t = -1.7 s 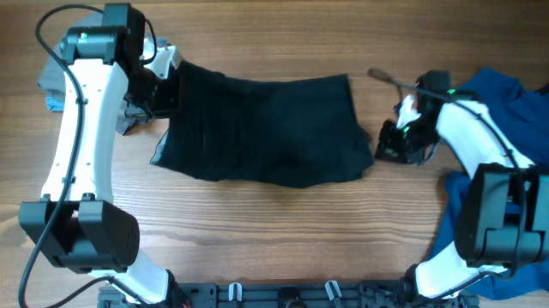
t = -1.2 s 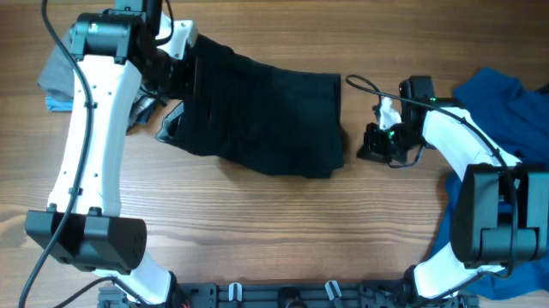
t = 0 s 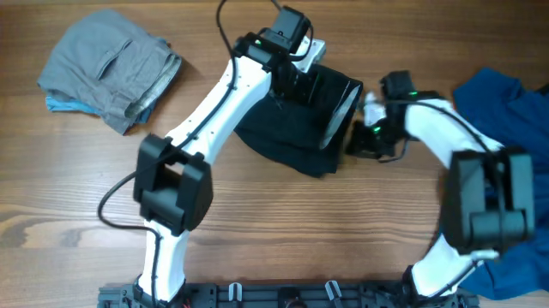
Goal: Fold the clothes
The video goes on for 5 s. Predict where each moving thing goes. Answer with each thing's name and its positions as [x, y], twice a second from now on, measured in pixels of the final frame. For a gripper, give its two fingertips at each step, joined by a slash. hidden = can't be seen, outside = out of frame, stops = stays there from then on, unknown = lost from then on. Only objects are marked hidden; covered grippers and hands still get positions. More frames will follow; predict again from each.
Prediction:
black shorts: [300, 120] [292, 112] [298, 121] [319, 148] [327, 155] [328, 156] [328, 156] [324, 155] [319, 153] stops
robot's left gripper: [299, 92]/[326, 100] [232, 99]/[264, 104] [221, 110]/[255, 113] [273, 120]/[275, 120] [280, 143]/[287, 144] [261, 95]/[261, 95] [292, 123]/[294, 123] [268, 110]/[280, 112] [289, 176]/[289, 175] [244, 101]/[258, 96] [250, 160]/[280, 146]
robot's right gripper: [347, 151]/[352, 152] [318, 130]/[345, 134] [317, 140]/[318, 140] [347, 163]/[347, 163] [359, 192]/[372, 198] [375, 145]/[376, 146] [369, 123]/[369, 123] [386, 127]/[388, 128] [381, 129]/[385, 131] [356, 132]/[361, 133] [351, 152]/[353, 152]

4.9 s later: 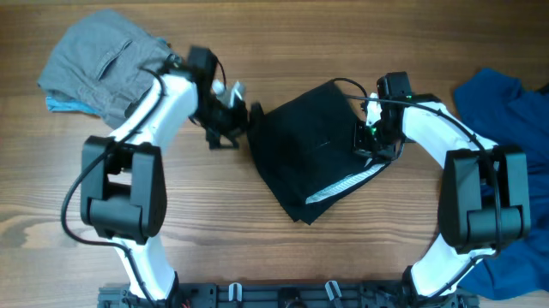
black shorts: [315, 151] [323, 148] [330, 144] [273, 82] [165, 39] [114, 45] [101, 55] stops
robot's left gripper: [241, 145]/[272, 133] [286, 165]/[311, 145] [303, 150]/[316, 147] [284, 129]/[285, 129] outside [79, 75]/[91, 41] [77, 29]/[77, 29] [106, 56]/[121, 48] [81, 70]/[141, 82] stops
robot's right gripper: [352, 152]/[353, 152] [351, 151]/[353, 152] [351, 152]/[351, 152] [358, 149]/[360, 149] [361, 143]/[365, 144] [361, 144]/[365, 146] [360, 142]/[366, 144] [367, 130]/[373, 132] [388, 137]/[438, 123] [394, 136]/[440, 136] [369, 167]/[418, 134]

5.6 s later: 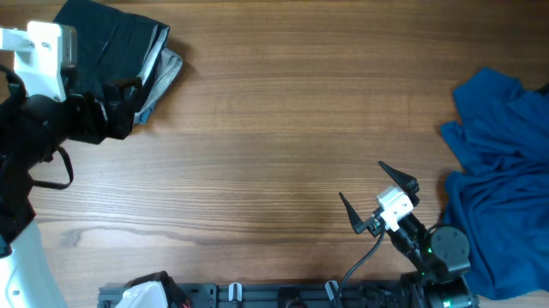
robot's left gripper: [80, 72]/[140, 83] [79, 72]/[140, 83] [79, 72]/[140, 83] [79, 72]/[140, 83] [85, 74]/[145, 87] [37, 128]/[115, 124] [84, 166]/[144, 160] [125, 166]/[171, 160] stops
robot's right gripper: [341, 193]/[378, 163] [348, 184]/[389, 156] [363, 170]/[410, 149] stops

